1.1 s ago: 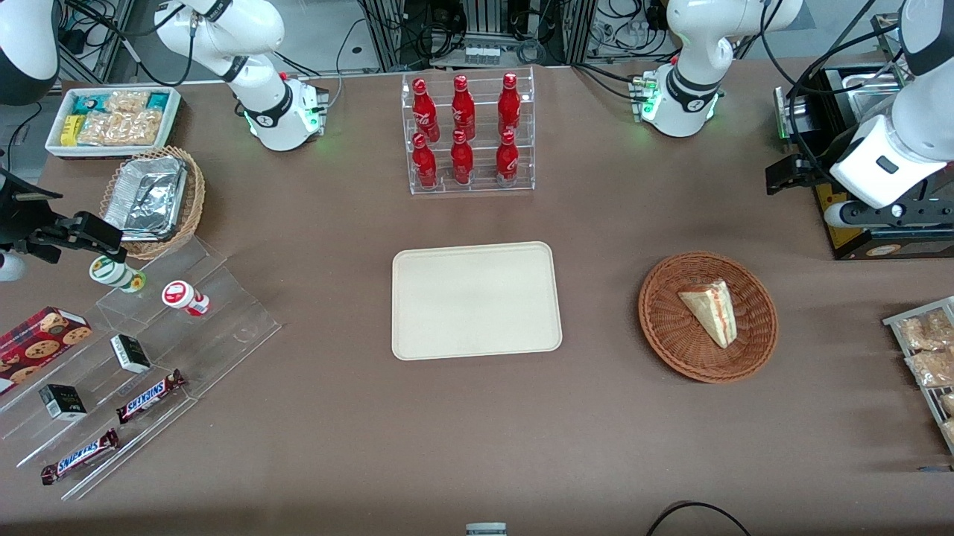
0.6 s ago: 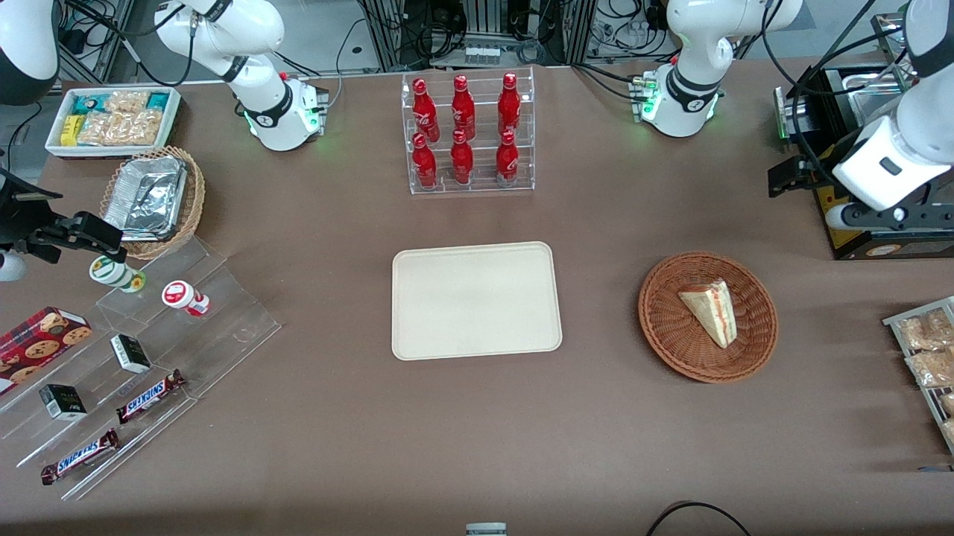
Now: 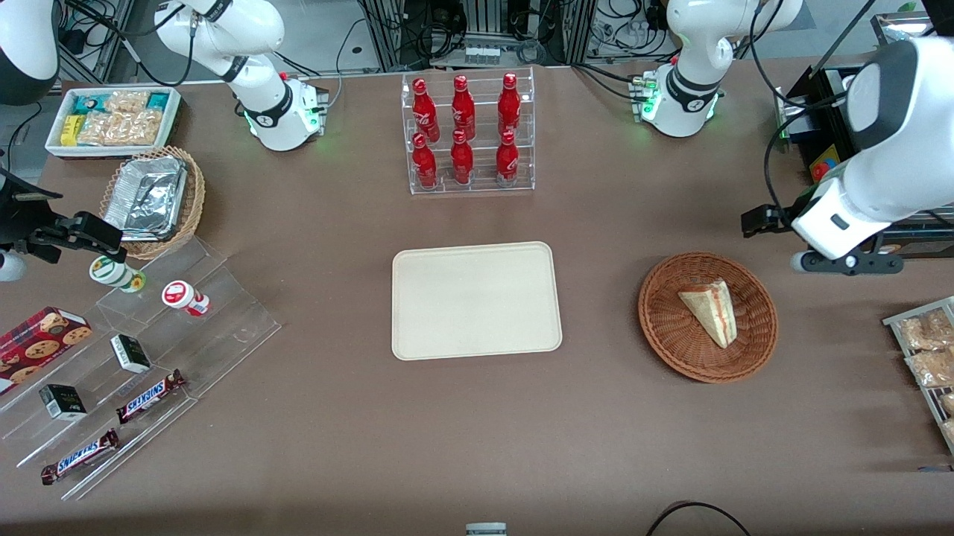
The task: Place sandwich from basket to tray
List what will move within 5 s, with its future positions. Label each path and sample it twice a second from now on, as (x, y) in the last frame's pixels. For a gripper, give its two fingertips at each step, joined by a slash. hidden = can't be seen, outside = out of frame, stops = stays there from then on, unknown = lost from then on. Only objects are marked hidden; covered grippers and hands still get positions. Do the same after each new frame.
wrapped triangular sandwich: (711, 311) (711, 311) (711, 311) (711, 311) (711, 311) (711, 311) (711, 311) (685, 308) (641, 303) (572, 301) (510, 299)
gripper: (747, 233)/(801, 234) (724, 261)/(772, 262) (712, 273)/(756, 273) (712, 292)/(749, 275) (710, 301)/(742, 279) (702, 308)/(733, 287) (700, 307)/(723, 292) (707, 296)/(717, 291) (655, 281)/(662, 280) (566, 280)/(573, 279) (505, 278)/(511, 277)

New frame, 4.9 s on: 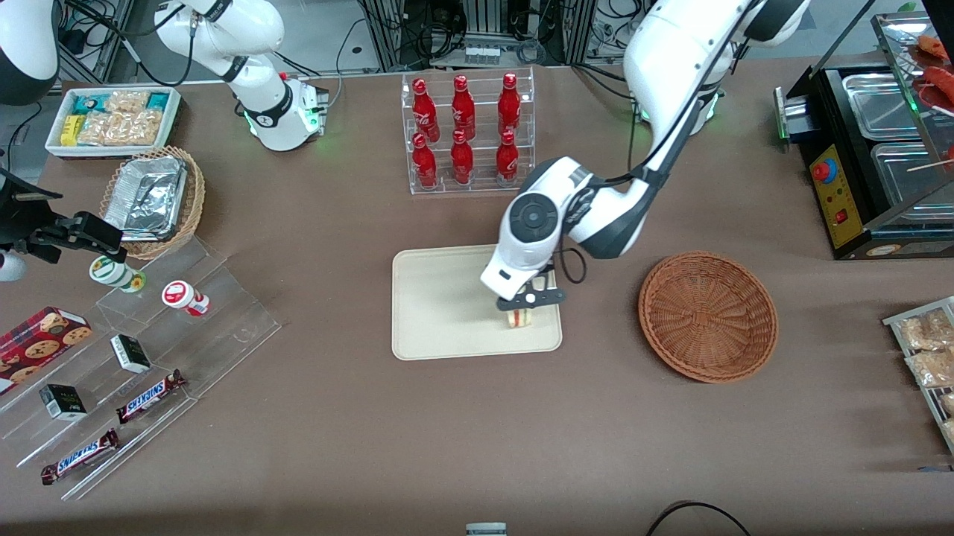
wrapped triangular sandwich: (517, 299) (485, 298) (478, 298) stops
gripper: (513, 278)/(520, 277) (480, 280)/(486, 279) (470, 279)/(476, 278) (472, 283)/(478, 282) (460, 287)/(487, 280) (453, 278)/(494, 269) (500, 279)/(546, 274) (590, 282)/(641, 283) (650, 261)/(704, 269) (703, 222)/(760, 230) (719, 218)/(776, 225)

